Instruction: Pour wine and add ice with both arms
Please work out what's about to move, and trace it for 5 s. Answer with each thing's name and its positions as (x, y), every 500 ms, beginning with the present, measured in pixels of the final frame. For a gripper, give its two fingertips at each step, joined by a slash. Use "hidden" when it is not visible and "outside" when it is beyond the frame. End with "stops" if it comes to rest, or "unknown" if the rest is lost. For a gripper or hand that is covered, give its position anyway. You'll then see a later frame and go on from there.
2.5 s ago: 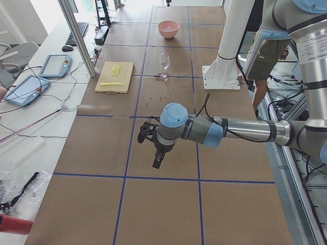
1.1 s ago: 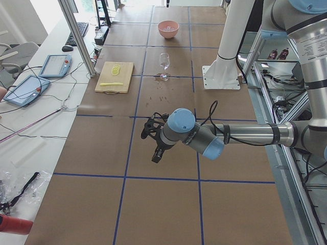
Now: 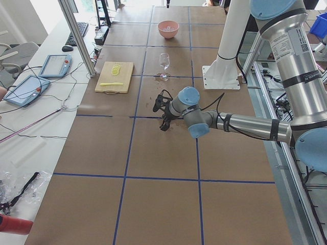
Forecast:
steel jigger: (166, 121) (166, 121) (166, 121) (166, 121) (166, 121) (166, 121) (166, 121) (166, 121) (166, 121) (166, 121) (164, 110)
robot's left gripper: (162, 128)/(166, 114) (175, 125)/(177, 111) (183, 127)/(183, 114) (180, 129)/(179, 117) (174, 128)/(174, 116) (169, 126)/(169, 116) (167, 126)/(167, 117) (166, 127)/(166, 119) (165, 127)/(165, 119) (164, 126)/(164, 120) (163, 123)/(163, 121)

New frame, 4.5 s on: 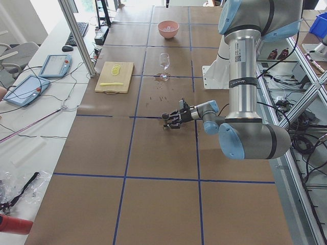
steel jigger: (166, 121) (164, 109) (162, 97) (161, 82) (161, 63) (162, 56) stops
robot's left gripper: (164, 126)/(164, 120) (163, 123)/(163, 121) (160, 109)/(160, 107) (159, 82)/(159, 80) (159, 65)/(160, 63) (159, 60)/(161, 59) (164, 62)/(166, 62) (166, 62)/(167, 63) (162, 61)/(164, 62) stops

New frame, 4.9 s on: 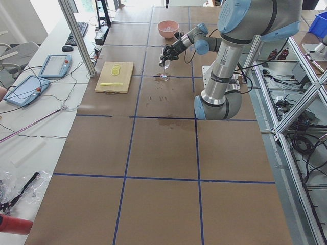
steel jigger: (163, 58) (162, 57) (161, 57) (160, 61) (160, 81) (159, 101) (159, 117) (162, 122) (163, 126) stops
robot's left gripper: (161, 60)/(163, 62) (160, 59)/(162, 61) (159, 58)/(161, 60) (157, 60)/(159, 61) (157, 75)/(159, 75) (158, 101)/(160, 99) (157, 122)/(158, 119) (161, 127)/(162, 124) (162, 129)/(163, 126) stops

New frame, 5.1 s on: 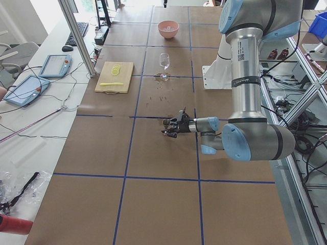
ice cube: (169, 29) (169, 29) (169, 29) (169, 29) (169, 29) (169, 29) (169, 29) (169, 29) (168, 31) (166, 36) (164, 41)
robot's left gripper: (162, 131)/(164, 125) (164, 132)/(166, 125) (171, 134)/(175, 125) (177, 144)/(183, 134) (174, 158)/(183, 148) (165, 167)/(173, 154) (156, 158)/(163, 143) (152, 151)/(158, 136) (151, 147)/(158, 132) (149, 145)/(155, 130) (143, 142)/(149, 128)
robot's right gripper: (165, 10)/(165, 8) (165, 10)/(165, 8) (165, 10)/(165, 8) (164, 10)/(164, 8) (163, 18)/(164, 15) (165, 27)/(167, 24) (168, 31)/(170, 27) (169, 32)/(171, 29) (170, 31)/(170, 30) (165, 27)/(166, 26) (159, 36)/(160, 36)

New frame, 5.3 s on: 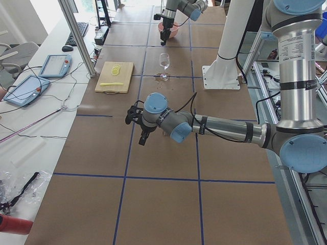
ice cube: (163, 45) (164, 48) (164, 52) (165, 56) (165, 60) (165, 64) stops
robot's left gripper: (142, 142)/(148, 127) (142, 142)/(148, 127) (142, 142)/(148, 127) (142, 142)/(148, 127) (142, 144)/(147, 130) (141, 148)/(147, 133) (141, 149)/(148, 134) (142, 161)/(149, 146) (143, 166)/(150, 150) stops
robot's right gripper: (163, 47)/(165, 47) (165, 53)/(167, 53) (165, 54)/(167, 53) (162, 50)/(168, 49) (156, 35)/(160, 33) (153, 18)/(154, 14) (157, 10)/(156, 5) (160, 6)/(158, 2) stops

